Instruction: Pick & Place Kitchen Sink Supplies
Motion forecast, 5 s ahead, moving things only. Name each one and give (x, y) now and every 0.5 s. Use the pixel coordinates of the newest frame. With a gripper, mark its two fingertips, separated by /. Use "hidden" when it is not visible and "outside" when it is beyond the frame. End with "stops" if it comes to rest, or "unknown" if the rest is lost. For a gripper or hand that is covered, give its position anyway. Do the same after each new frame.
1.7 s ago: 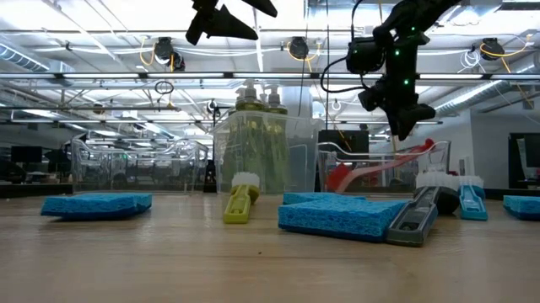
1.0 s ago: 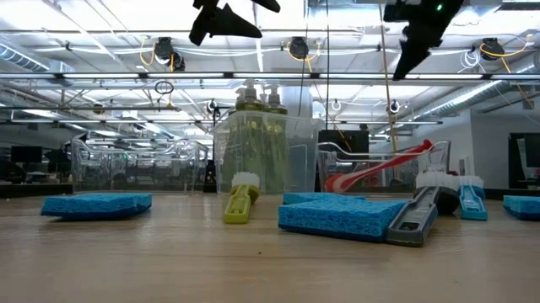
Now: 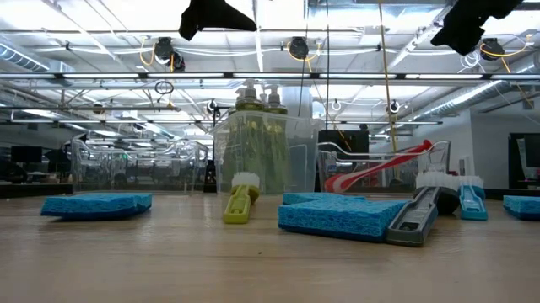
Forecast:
yellow-green dish brush: (241, 199) (241, 199) (241, 199) (241, 199) (241, 199) (239, 196) (248, 156) (319, 37) (326, 24) (321, 31) (317, 38)
robot's left gripper: (259, 27)/outside (263, 27)/outside (251, 105)/(278, 75) (231, 184)/(267, 163) (229, 193)/(264, 176) (234, 222)/(252, 214) (269, 170)/(275, 166) (328, 33)/(330, 27) (326, 28)/(329, 21) (318, 31)/(321, 26) (313, 36)/(315, 31)
robot's right gripper: (446, 24)/(435, 42) (455, 25)/(443, 45) (457, 17)/(443, 38) (458, 15)/(445, 37) (458, 15)/(445, 37) (457, 16)/(444, 37) (456, 14)/(443, 36) outside/(422, 20) outside/(385, 24) (361, 4)/(351, 41) (328, 20)/(327, 51)

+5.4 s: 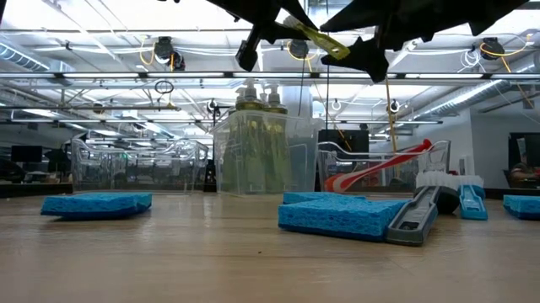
yellow-green dish brush: (317, 38) (317, 40) (321, 39) (337, 42) (380, 67) (385, 111) (379, 148) (377, 164) (378, 166) (382, 175) (384, 185)
robot's left gripper: (313, 36)/(315, 30) (313, 34)/(315, 29) (313, 34)/(316, 27) (317, 31)/(327, 10) (325, 25)/outside (327, 30)/outside stops
robot's right gripper: (321, 34)/(323, 61) (319, 48)/(321, 64) (320, 54)/(320, 55) (330, 49)/(330, 49) (393, 82)/(393, 82) (407, 117)/(407, 117) (402, 148)/(401, 148) (400, 163)/(400, 163) (400, 167)/(400, 167) (404, 173)/(403, 173) (403, 156)/(399, 152)

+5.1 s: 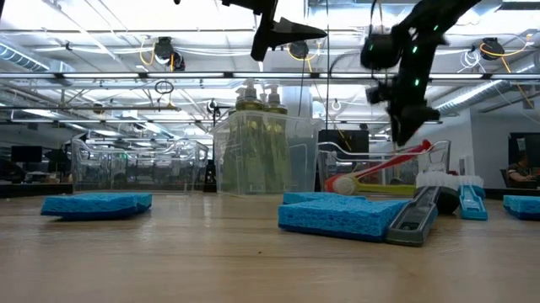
gray dish brush: (424, 209) (424, 209) (424, 209) (424, 209) (424, 209) (424, 209) (424, 209) (424, 209) (421, 206) (408, 192) hidden
blue sponge: (342, 219) (342, 219) (342, 219) (342, 219) (342, 219) (342, 219) (342, 219) (342, 219) (332, 218) (284, 211) (265, 209)
robot's left gripper: (327, 32)/outside (329, 27)/outside (315, 51)/(338, 3) (320, 49)/(354, 7) (378, 91)/(435, 43) (381, 120)/(440, 81) (402, 145)/(468, 106) (405, 182)/(469, 154) (397, 212)/(458, 196) (409, 212)/(421, 209) (435, 96)/(443, 89)
robot's right gripper: (399, 145)/(395, 140) (399, 63)/(398, 68) (423, 51)/(421, 61) (428, 40)/(421, 54) (432, 38)/(424, 52) (433, 39)/(425, 54) (433, 39)/(425, 54) (432, 38)/(424, 52) (432, 38)/(424, 52) (431, 38)/(423, 52) (441, 27)/(431, 44)

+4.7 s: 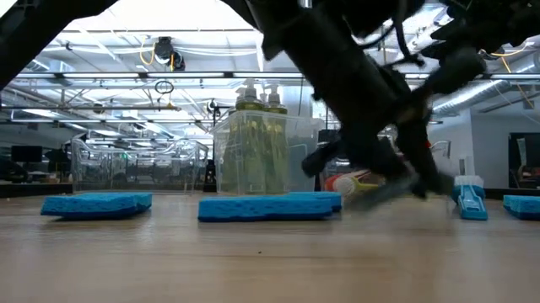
gray dish brush: (403, 186) hidden hidden hidden (339, 5) (343, 7) (346, 10) (350, 12) (363, 49) (374, 83) (376, 106)
robot's left gripper: (428, 186)/(437, 183) (416, 26)/(423, 18) outside outside outside outside (354, 2)/outside (356, 0)/outside (342, 16)/(355, 5) (307, 48)/(325, 42) (296, 64)/(313, 59)
robot's right gripper: (431, 38)/(424, 52) (448, 18)/(437, 37) outside outside/(374, 20) (351, 8)/(347, 34) (337, 21)/(336, 45) (337, 25)/(336, 38) (340, 24)/(340, 25) (347, 45)/(347, 46) (372, 97)/(372, 98) (381, 116)/(381, 116)

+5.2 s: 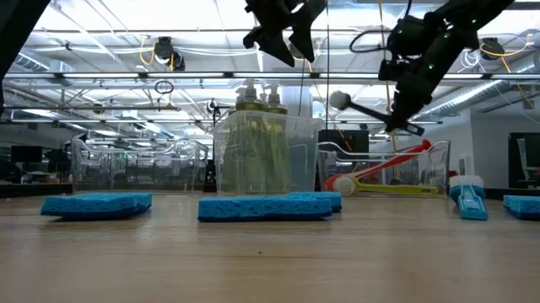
gray dish brush: (376, 114) (380, 138) (384, 148) (387, 158) (388, 167) (388, 173) (386, 183) stops
robot's left gripper: (295, 65)/(312, 60) (295, 74)/(312, 69) (268, 72)/(284, 61) (236, 68)/(249, 50) (237, 68)/(250, 50) (237, 68)/(250, 50) (237, 68)/(250, 50) (237, 68)/(250, 49) (237, 68)/(250, 49) (230, 82)/(243, 65) (228, 69)/(238, 54)
robot's right gripper: (387, 129)/(387, 129) (395, 152)/(395, 152) (402, 159)/(402, 159) (406, 167)/(406, 167) (407, 176)/(407, 176) (408, 177)/(405, 176) (396, 145)/(394, 140) (382, 71)/(386, 82) (433, 36)/(431, 61) (434, 56)/(445, 77) (434, 79)/(457, 95)

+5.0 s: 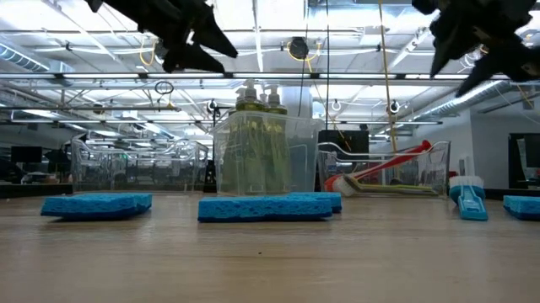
blue dish brush: (469, 199) (469, 199) (469, 199) (469, 199) (469, 199) (471, 199) (471, 197) (422, 175) (378, 132) (388, 99) (398, 65)
robot's left gripper: (228, 69)/(238, 54) (201, 52)/(207, 34) (188, 43)/(190, 22) (187, 37)/(188, 15) (187, 36)/(186, 13) (187, 36)/(186, 13) (187, 36)/(186, 13) (187, 36)/(186, 13) (187, 36)/(186, 13) (187, 35)/(187, 11) (189, 32)/(190, 8)
robot's right gripper: (434, 79)/(457, 95) (450, 127)/(480, 137) (454, 159)/(486, 165) (440, 203)/(470, 215) (440, 199)/(468, 211) (444, 201)/(466, 210) (442, 199)/(447, 202) (404, 175)/(408, 179) (354, 126)/(356, 130) (350, 52)/(351, 56) (392, 27)/(394, 29)

